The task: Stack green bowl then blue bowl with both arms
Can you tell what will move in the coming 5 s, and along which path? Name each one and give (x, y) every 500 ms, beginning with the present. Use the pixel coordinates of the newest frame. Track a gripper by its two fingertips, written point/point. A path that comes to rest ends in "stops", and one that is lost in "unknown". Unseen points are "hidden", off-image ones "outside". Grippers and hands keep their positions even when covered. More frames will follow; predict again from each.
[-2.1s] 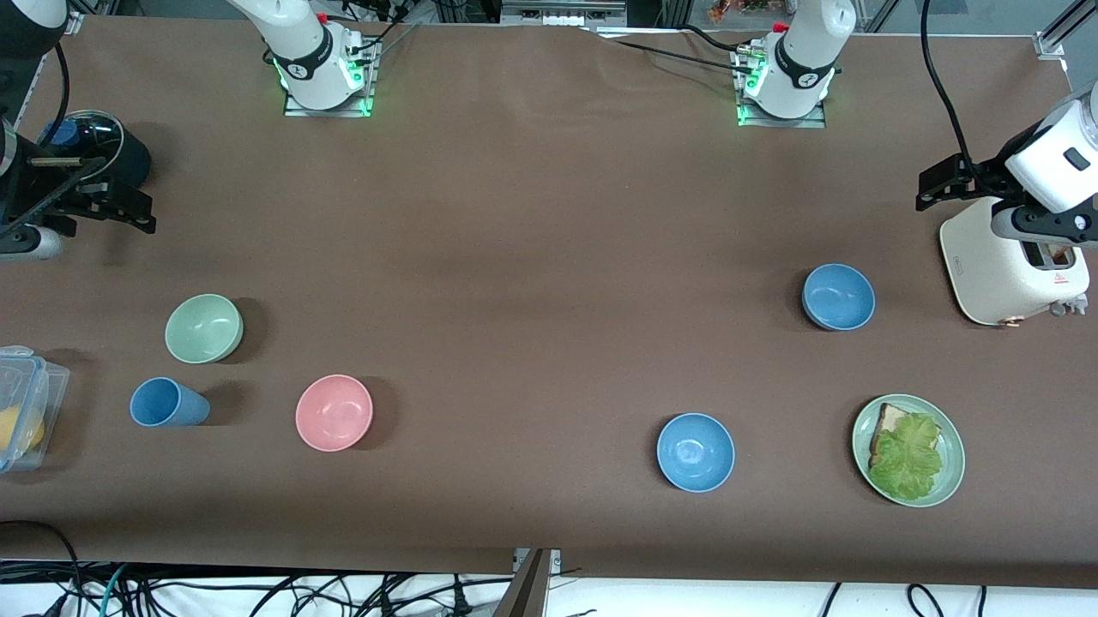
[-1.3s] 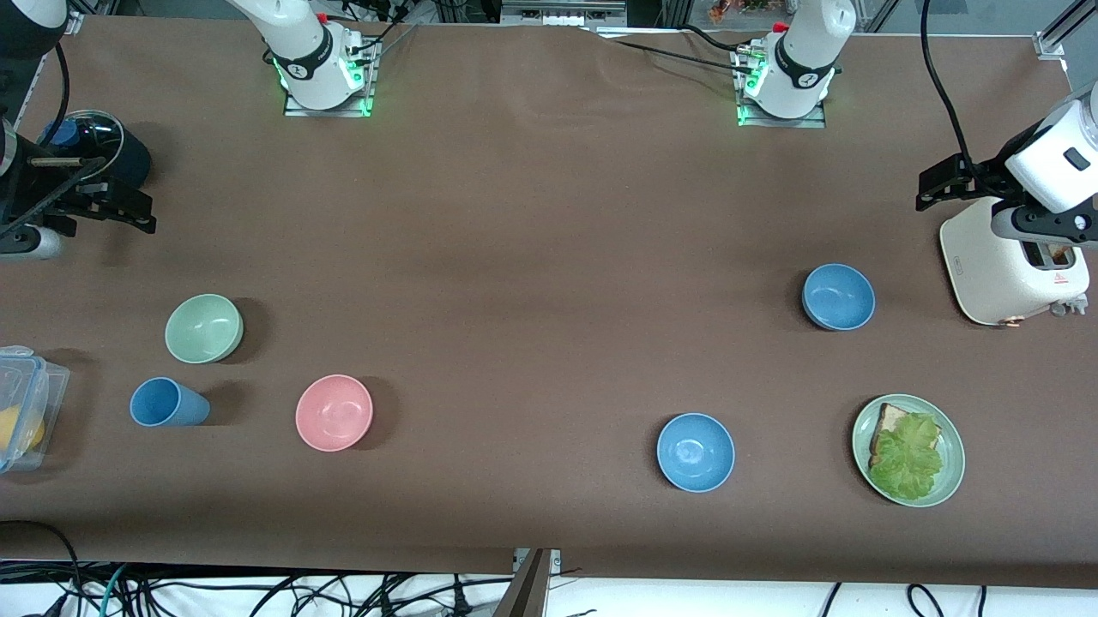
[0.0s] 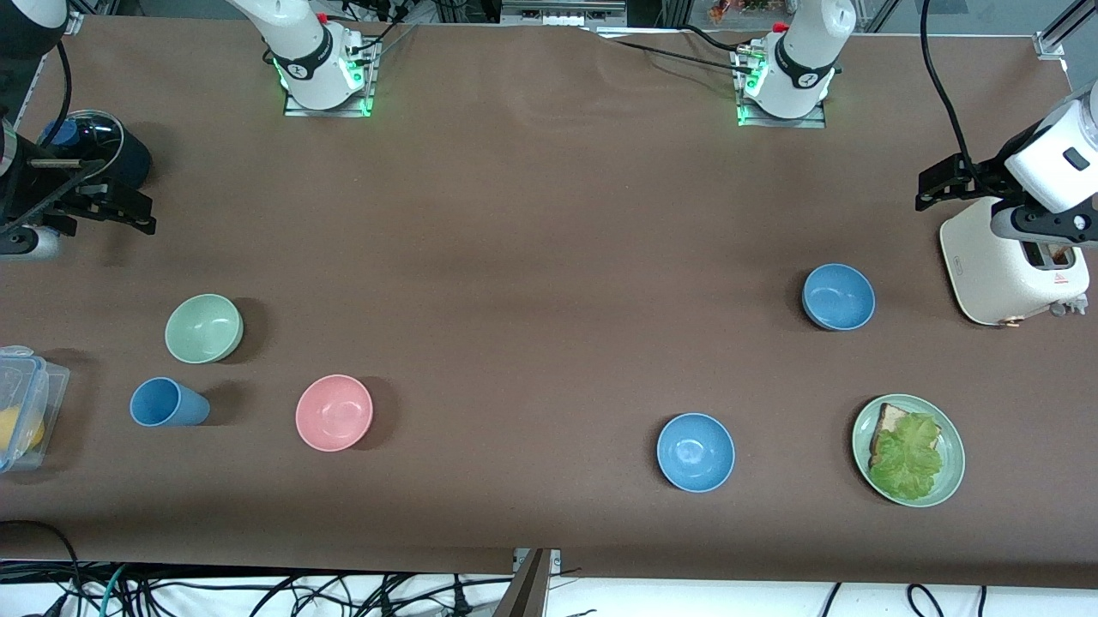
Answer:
robot's right gripper: (76, 229)/(149, 228) (76, 229)/(149, 228) (76, 229)/(149, 228) (77, 230)/(150, 228) (92, 240)/(162, 238) (86, 253)/(152, 256) (74, 285)/(130, 291) (111, 316)/(161, 320) (138, 323)/(183, 328) (142, 322)/(186, 326) (157, 322)/(197, 327)

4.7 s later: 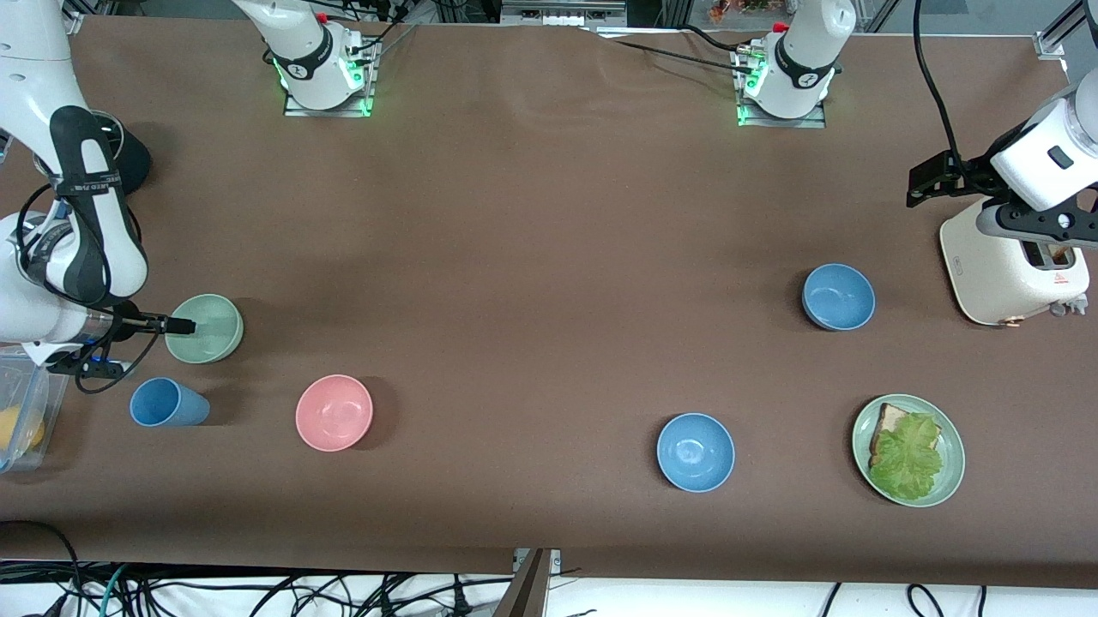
green bowl: (204, 327) (209, 329) (214, 330) (232, 331) (322, 324) (434, 310) (516, 303) (552, 291) (576, 282) stops
robot's left gripper: (911, 200)/(981, 209) (912, 200)/(981, 209) (912, 199)/(982, 208) (911, 198)/(981, 208) (911, 198)/(981, 208) (911, 198)/(981, 208) (911, 198)/(981, 208) (908, 198)/(977, 208) (909, 198)/(978, 208) (916, 217)/(987, 227) (906, 234)/(975, 244)
robot's right gripper: (148, 322)/(191, 327) (165, 323)/(196, 327) (183, 326)/(185, 326) (200, 328)/(201, 328) (283, 321)/(286, 322) (406, 295)/(408, 295) (486, 290)/(488, 291) (526, 275)/(528, 276) (548, 267)/(550, 268) (551, 265)/(558, 268) (529, 268)/(566, 285)

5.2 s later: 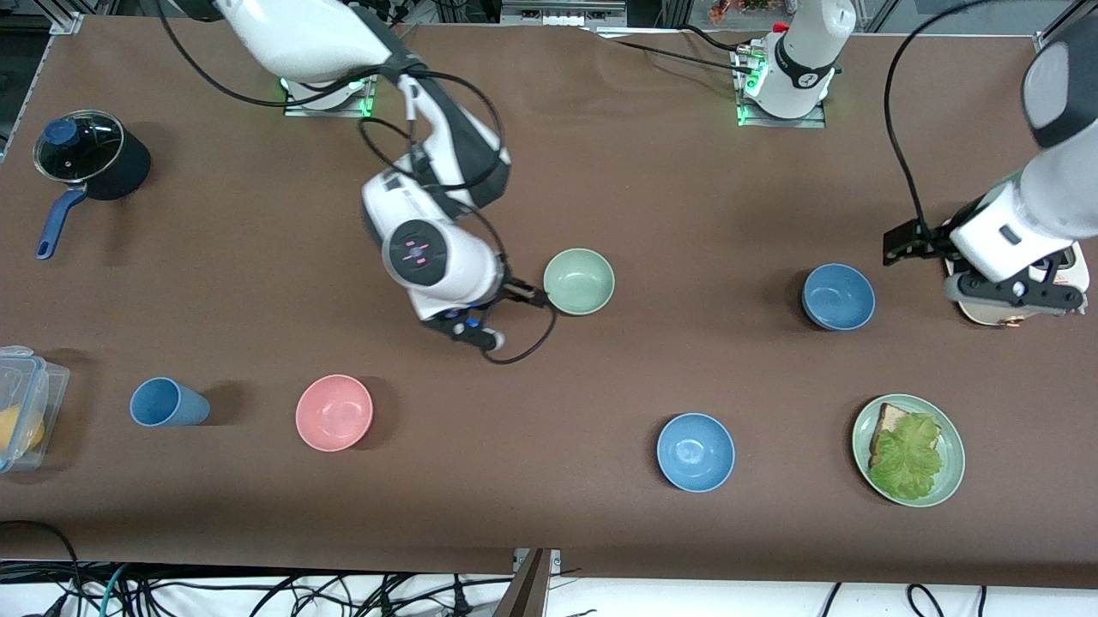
blue bowl: (839, 297) (839, 297) (839, 297) (839, 297) (839, 288) (828, 286) (753, 286) (644, 262) (582, 251) (571, 261) (576, 271)
robot's left gripper: (888, 258)/(953, 267) (903, 284)/(958, 284) (859, 281)/(906, 280) (846, 279)/(890, 280) (847, 285)/(869, 286) (856, 288)/(861, 288) (788, 298)/(792, 298) (660, 266)/(665, 267) (601, 254)/(606, 255) (596, 266)/(600, 266) (605, 275)/(609, 275)
robot's right gripper: (485, 280)/(531, 297) (315, 325)/(365, 332) (163, 315)/(216, 319) (64, 266)/(130, 270) (33, 255)/(105, 260) (21, 240)/(96, 245) (39, 235)/(113, 238) (43, 237)/(117, 240) (61, 240)/(135, 240) stops

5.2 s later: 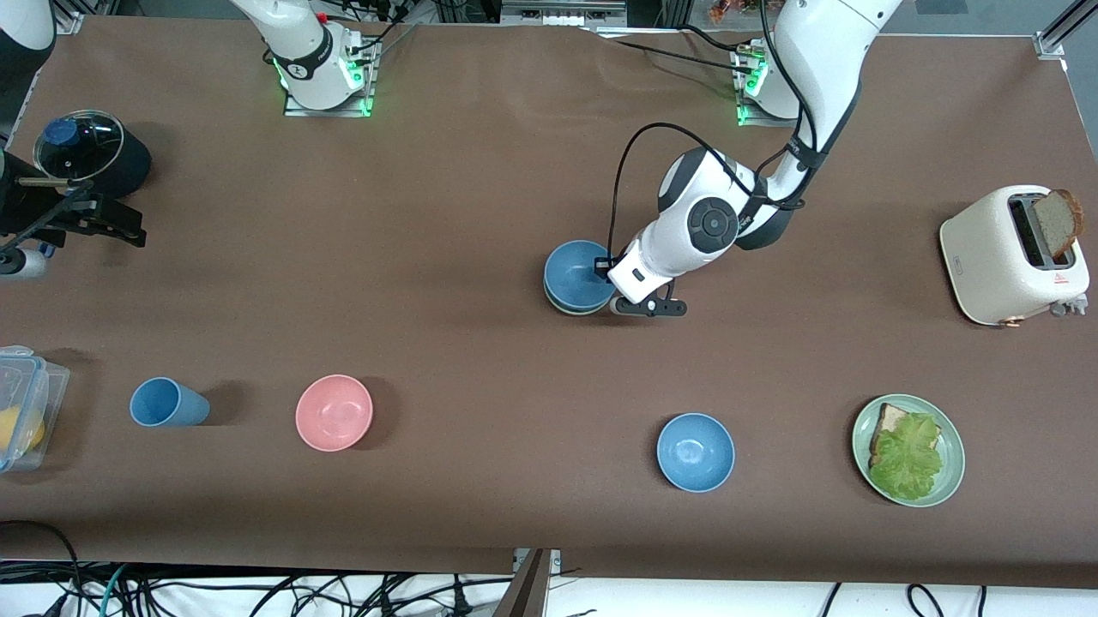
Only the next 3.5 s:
robot's left gripper: (608, 277)/(612, 277) (605, 277)/(617, 278) (598, 283)/(639, 286) (696, 311)/(743, 308) (838, 233)/(895, 233) (938, 207)/(998, 207) (905, 206)/(970, 211) (908, 207)/(974, 211)

